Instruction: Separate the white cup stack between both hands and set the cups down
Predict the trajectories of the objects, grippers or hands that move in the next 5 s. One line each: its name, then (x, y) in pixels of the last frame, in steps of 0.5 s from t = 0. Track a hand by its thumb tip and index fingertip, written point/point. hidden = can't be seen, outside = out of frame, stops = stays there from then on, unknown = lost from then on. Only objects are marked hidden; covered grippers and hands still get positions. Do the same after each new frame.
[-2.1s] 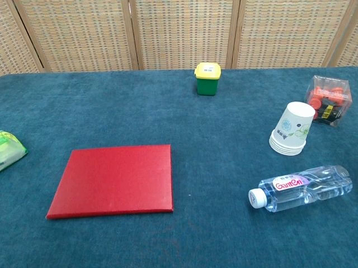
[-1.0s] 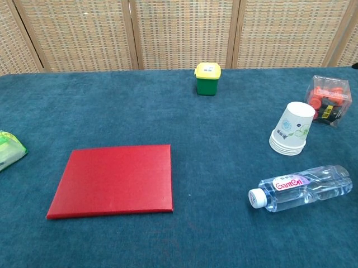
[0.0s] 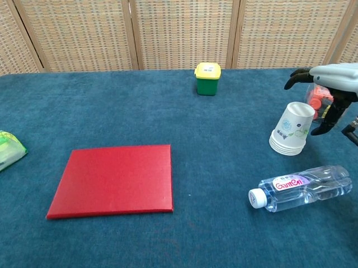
single white paper cup: (294, 125) (295, 127) (294, 128) (286, 114) (278, 77) (262, 60) (252, 57) (252, 57) (234, 49) (201, 49) (191, 56)
stack of white paper cups: (291, 131) (292, 133) (290, 134) (282, 119) (272, 82) (256, 65) (247, 62) (247, 62) (228, 54) (195, 55) (186, 61)
left robot hand: outside outside outside outside outside outside outside (90, 99)/(94, 60) (100, 99)/(105, 64) (101, 97)/(107, 65) (112, 83)/(115, 66)
right robot hand: (312, 133)/(285, 88) (306, 140)/(285, 104) (300, 144)/(285, 112) (289, 130)/(281, 97) (276, 95)/(279, 58) (260, 76)/(265, 40) (250, 73)/(256, 37) (250, 73)/(256, 37) (232, 64)/(239, 29) (199, 64)/(207, 29) (190, 70)/(197, 36)

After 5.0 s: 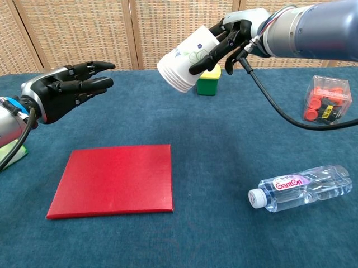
single white paper cup: (191, 56) (194, 58) (198, 59) (202, 59) (205, 59) (208, 60) (210, 61) (212, 60) (222, 55) (246, 47) (280, 52)
stack of white paper cups: (186, 61) (188, 63) (192, 64) (197, 64) (199, 64) (202, 65) (204, 66) (203, 67) (185, 80) (154, 114) (152, 117)
left robot hand: (112, 83)/(115, 66) (131, 84)/(128, 76) (153, 83)/(145, 76) (166, 84)/(157, 78) (174, 84)/(167, 79) (183, 81)/(176, 77) (187, 80)/(180, 76) (187, 82)/(179, 78) (173, 85)/(166, 82) (149, 82)/(141, 81) (114, 71)/(104, 68)
right robot hand: (190, 70)/(197, 36) (192, 73)/(199, 38) (197, 73)/(204, 39) (201, 74)/(208, 39) (204, 74)/(210, 39) (206, 75)/(213, 40) (209, 75)/(216, 41) (212, 74)/(218, 40) (221, 69)/(229, 35) (244, 62)/(253, 28) (279, 69)/(285, 31)

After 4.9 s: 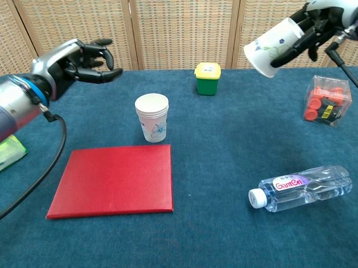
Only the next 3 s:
single white paper cup: (273, 47) (307, 70) (335, 98) (349, 119) (354, 136) (352, 148) (350, 148)
left robot hand: (121, 71)/(111, 69) (82, 70)/(79, 63) (32, 83)/(40, 64) outside outside outside outside
right robot hand: (272, 64)/(279, 27) (308, 87)/(309, 49) (340, 113)/(336, 76) (354, 134)/(349, 97) (357, 150)/(352, 113) (357, 156)/(350, 112) (357, 151)/(350, 97)

